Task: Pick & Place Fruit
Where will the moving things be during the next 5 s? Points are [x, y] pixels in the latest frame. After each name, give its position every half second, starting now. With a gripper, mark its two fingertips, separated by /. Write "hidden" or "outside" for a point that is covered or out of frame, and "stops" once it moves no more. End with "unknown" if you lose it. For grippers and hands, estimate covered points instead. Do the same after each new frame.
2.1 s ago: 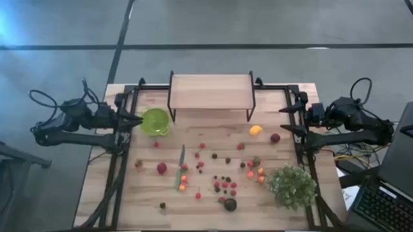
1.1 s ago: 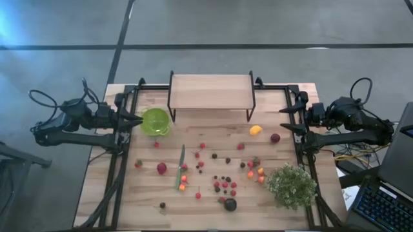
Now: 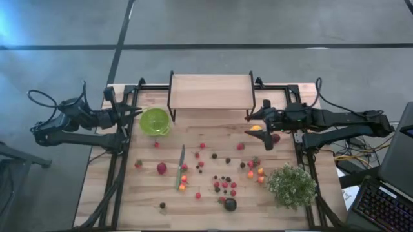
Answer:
robot's left gripper: [145, 109]/[146, 112] [148, 113]/[148, 115] [166, 128]/[165, 131] [167, 125]/[168, 130] [159, 125]/[160, 134] [160, 129]/[161, 137] [161, 132]/[162, 140] [162, 133]/[163, 140] [162, 135]/[163, 140] [162, 137]/[162, 138] [161, 138]/[161, 139]
robot's right gripper: [244, 131]/[244, 119] [244, 134]/[244, 125] stops

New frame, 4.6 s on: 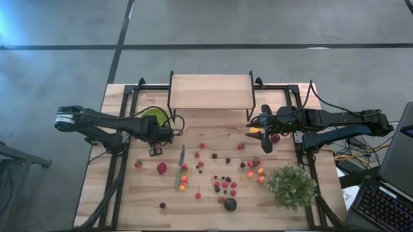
green colander: [156, 122] [162, 117] [168, 112] [178, 106] [191, 97] [200, 88] [203, 87] [204, 87] stops
robot's left gripper: [162, 137]/[162, 138] [161, 137]/[161, 138] [168, 130]/[168, 130] [181, 120]/[181, 120] [195, 113]/[195, 114] [201, 102]/[201, 103] [205, 103]/[205, 104] [206, 102]/[206, 103] [208, 102]/[208, 103] [207, 96]/[208, 101] [204, 97]/[205, 104]

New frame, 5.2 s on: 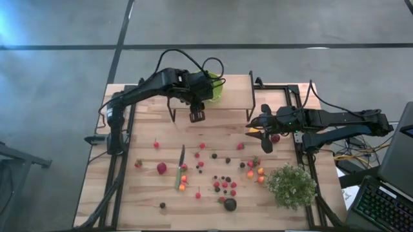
robot's left gripper: [201, 99]/[202, 106] [198, 109]/[199, 116] [200, 117]/[200, 125] [196, 125]/[197, 133] [180, 122]/[181, 130] [170, 119]/[170, 127] [168, 126]/[168, 133] [172, 132]/[173, 139] [176, 134]/[177, 141] stops
robot's right gripper: [245, 134]/[246, 127] [246, 135]/[247, 127] [250, 137]/[251, 129] [253, 137]/[253, 131] [253, 136]/[253, 132] [253, 136]/[253, 132] [253, 132]/[253, 128] [253, 129]/[256, 122] [254, 133]/[258, 122] [254, 133]/[257, 121] [253, 135]/[255, 124]

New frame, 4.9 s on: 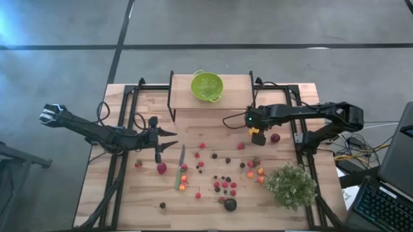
green colander: [207, 86] [207, 86] [207, 86] [207, 86] [200, 86] [197, 87] stops
yellow mango: [255, 130] [254, 131] [254, 130] [254, 130] [245, 130] [243, 122] [235, 105] [218, 98] [206, 89] [204, 84] [204, 84]
wooden shelf with black legs: [212, 93] [212, 93] [212, 93] [212, 93] [204, 93] [201, 94] stops
robot's right gripper: [253, 135]/[256, 124] [253, 139]/[254, 129] [252, 136]/[253, 130] [252, 136]/[253, 130] [244, 136]/[245, 130] [241, 129]/[242, 123] [231, 109]/[232, 101] [215, 103]/[216, 95] [203, 92]/[204, 85] stops

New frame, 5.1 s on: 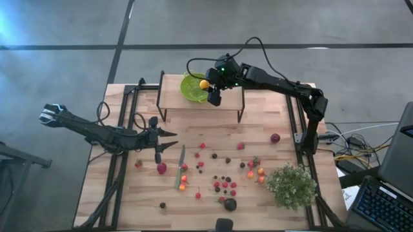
green colander: [196, 87] [196, 87] [196, 87] [196, 87] [201, 87] [206, 87] [209, 86] stops
yellow mango: [205, 84] [202, 87] [199, 89] [197, 92] [201, 92] [206, 92] [209, 91] stops
wooden shelf with black legs: [201, 94] [201, 94] [201, 94] [201, 94] [206, 94] [211, 93] [214, 93] stops
robot's right gripper: [203, 89]/[205, 82] [207, 89]/[209, 80] [227, 89]/[228, 85] [234, 91]/[234, 91] [240, 92]/[240, 92] [246, 91]/[246, 91] [251, 90]/[251, 90] [247, 85]/[247, 85] [267, 97]/[267, 97] [277, 115]/[277, 115] [275, 127]/[279, 123]

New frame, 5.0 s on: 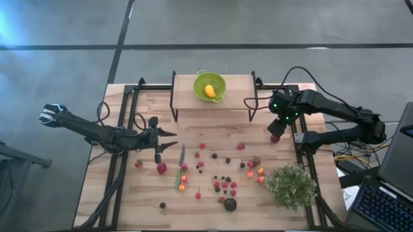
dark purple plum: [275, 138] [275, 138] hidden hidden hidden hidden hidden hidden hidden hidden [220, 89]
robot's right gripper: [275, 127]/[279, 123] [272, 135]/[281, 130] [271, 137]/[280, 131] [272, 139]/[280, 135] [271, 142]/[279, 137] [272, 141]/[278, 138] [272, 141]/[278, 138] [262, 136]/[267, 132] [251, 122]/[255, 117] [234, 101]/[238, 95] [215, 93]/[219, 86]

